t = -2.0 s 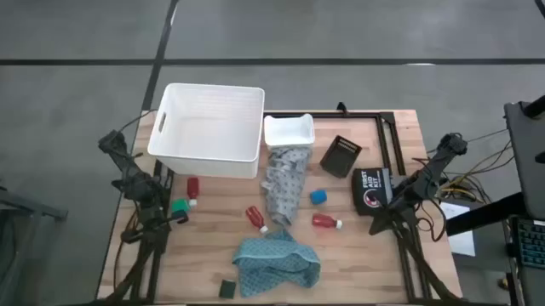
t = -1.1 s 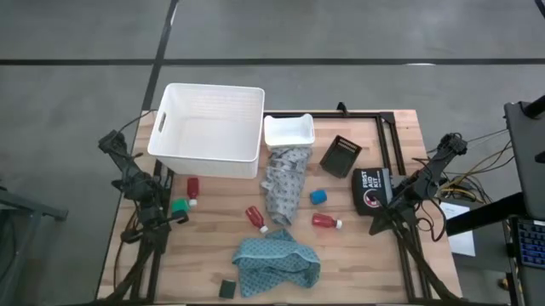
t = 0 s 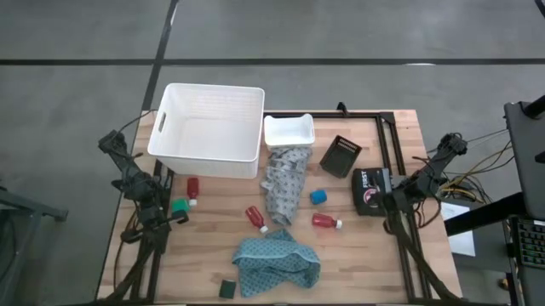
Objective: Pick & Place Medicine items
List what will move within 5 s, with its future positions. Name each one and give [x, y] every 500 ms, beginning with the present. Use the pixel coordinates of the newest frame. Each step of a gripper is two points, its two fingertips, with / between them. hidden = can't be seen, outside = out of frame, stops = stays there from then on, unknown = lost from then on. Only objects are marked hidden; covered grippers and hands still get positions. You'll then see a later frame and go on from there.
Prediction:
blue bandage roll: [318, 196] [318, 196] [318, 196] [318, 196] [318, 196] [318, 196] [318, 196] [318, 196] [318, 195] [319, 190] [334, 167]
robot's right gripper: [358, 211]/[358, 211] [361, 199]/[361, 199] [347, 214]/[347, 214] [334, 204]/[334, 204] [323, 200]/[323, 200] [324, 208]/[322, 201] [323, 207]/[320, 191] [321, 205]/[317, 191] [320, 203]/[318, 193] [319, 199]/[319, 189] [335, 173]/[339, 164]

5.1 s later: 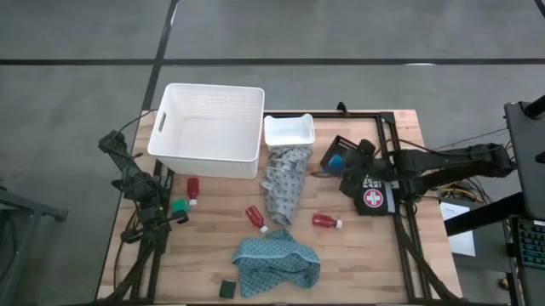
blue bandage roll: [337, 162] [345, 146] [342, 146] [339, 149] [339, 151] [341, 153] stops
robot's right gripper: [337, 169]/[342, 160] [345, 153]/[351, 147] [344, 154]/[349, 147] [342, 158]/[347, 152] [341, 160]/[347, 152] [340, 162]/[348, 151] [341, 160]/[349, 149] [325, 174]/[329, 161] [309, 190]/[313, 171] [305, 194]/[308, 175] [305, 195]/[309, 175]

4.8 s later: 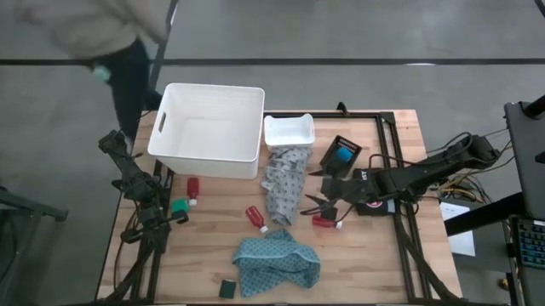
robot's left gripper: [163, 254]/[162, 255] [163, 254]/[162, 255] [162, 254]/[161, 254] [193, 224]/[192, 224] [199, 222]/[199, 223] [195, 213]/[195, 213] [187, 208]/[194, 215] [182, 204]/[188, 218] [180, 200]/[186, 213] [180, 199]/[185, 211] [182, 197]/[187, 207]

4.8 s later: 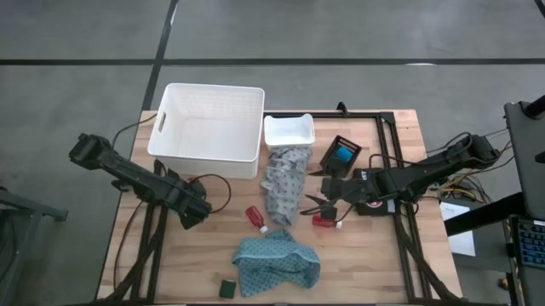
robot's left gripper: [182, 196]/[187, 207] [183, 197]/[189, 206] [184, 198]/[189, 208] [184, 199]/[189, 208] [190, 207]/[195, 216] [197, 216]/[202, 224] [194, 201]/[199, 210] [195, 203]/[200, 211] [197, 205]/[200, 210] [199, 207]/[199, 208] [212, 211]/[213, 211]

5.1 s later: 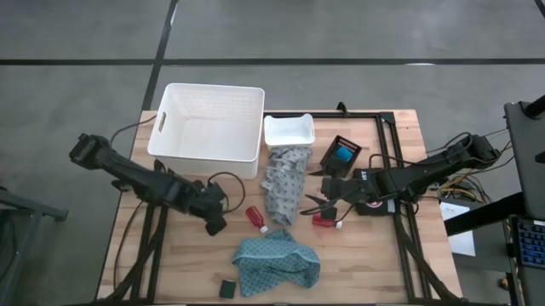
green bandage roll: hidden [268, 193] [277, 197] [288, 201] [290, 202] [290, 201] [290, 201] [291, 201] [293, 200] stops
robot's left gripper: [221, 209]/[221, 210] [259, 197]/[259, 197] [279, 204]/[279, 205] [289, 211]/[289, 211] [290, 208]/[290, 209] [290, 207]/[290, 210] [290, 207]/[290, 210] [289, 207]/[289, 210] [290, 204]/[290, 206] [295, 202]/[295, 204] [296, 202]/[296, 205]

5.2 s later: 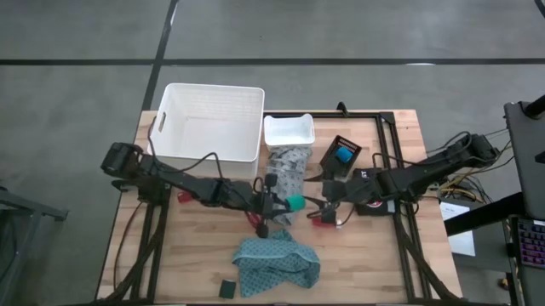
robot's right gripper: [303, 201]/[304, 186] [305, 212]/[304, 197] [304, 209]/[304, 194] [304, 209]/[304, 194] [306, 209]/[306, 194] [310, 206]/[310, 191] [307, 208]/[307, 193] [304, 209]/[305, 194] [304, 206]/[305, 197] stops

